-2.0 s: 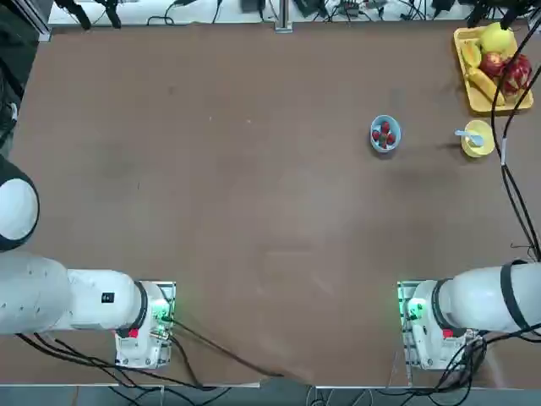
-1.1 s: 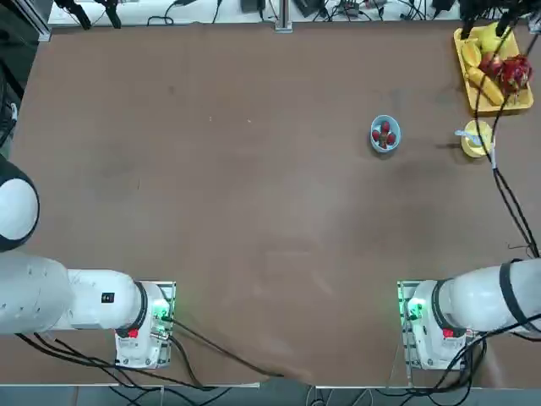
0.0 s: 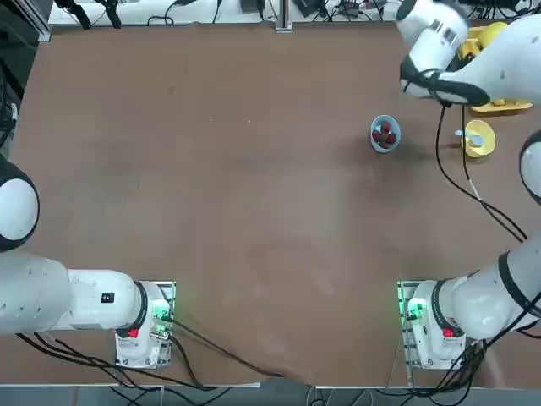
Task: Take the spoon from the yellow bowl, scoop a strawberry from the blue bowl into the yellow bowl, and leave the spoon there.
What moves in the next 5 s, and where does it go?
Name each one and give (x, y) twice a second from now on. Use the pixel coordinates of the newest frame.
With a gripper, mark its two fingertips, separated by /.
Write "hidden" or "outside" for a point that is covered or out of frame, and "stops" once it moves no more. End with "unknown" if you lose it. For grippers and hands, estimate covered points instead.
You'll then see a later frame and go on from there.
right gripper: (456, 96)/(478, 74) (459, 119)/(472, 95) (458, 131)/(468, 107) (458, 139)/(465, 116) (457, 142)/(463, 121) (458, 143)/(463, 123) stops

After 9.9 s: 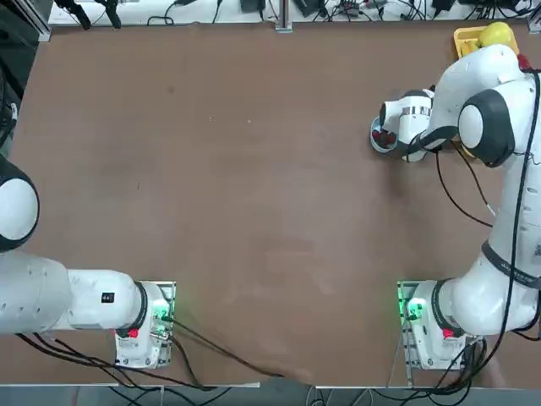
light blue spoon: hidden hidden hidden hidden (454, 112) (423, 105) (396, 106) (386, 112) (383, 117) (382, 121) (381, 125)
right gripper: (459, 135)/(461, 131) (459, 134)/(461, 130) (458, 128)/(460, 124) (457, 115)/(459, 111) (446, 102)/(449, 100) (423, 95)/(427, 94) (399, 96)/(405, 95) (388, 100)/(395, 101) (386, 105)/(392, 106) (386, 108)/(393, 110) (385, 113)/(391, 115)

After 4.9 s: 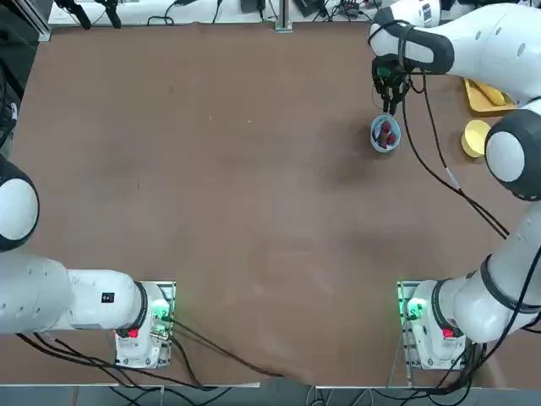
light blue spoon: (381, 124) (381, 128) (381, 131) (381, 133) (381, 134) stops
right gripper: (385, 113)/(391, 114) (384, 116)/(390, 118) (383, 119)/(389, 121) (383, 121)/(389, 123) (382, 123)/(388, 125) (380, 125)/(386, 125) (378, 125)/(384, 125) (375, 125)/(381, 124) (372, 126)/(378, 124) (371, 127)/(376, 125) (369, 129)/(374, 126)

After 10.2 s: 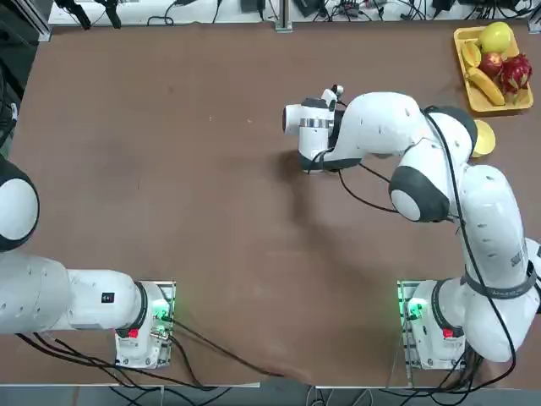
right gripper: (368, 135)/(369, 131) (368, 135)/(369, 131) (368, 135)/(369, 131) (367, 134)/(368, 129) (367, 131)/(367, 127) (367, 128)/(368, 123) (371, 121)/(372, 117) (374, 114)/(375, 110) (390, 106)/(391, 101) (408, 102)/(409, 98) (418, 101)/(418, 97)

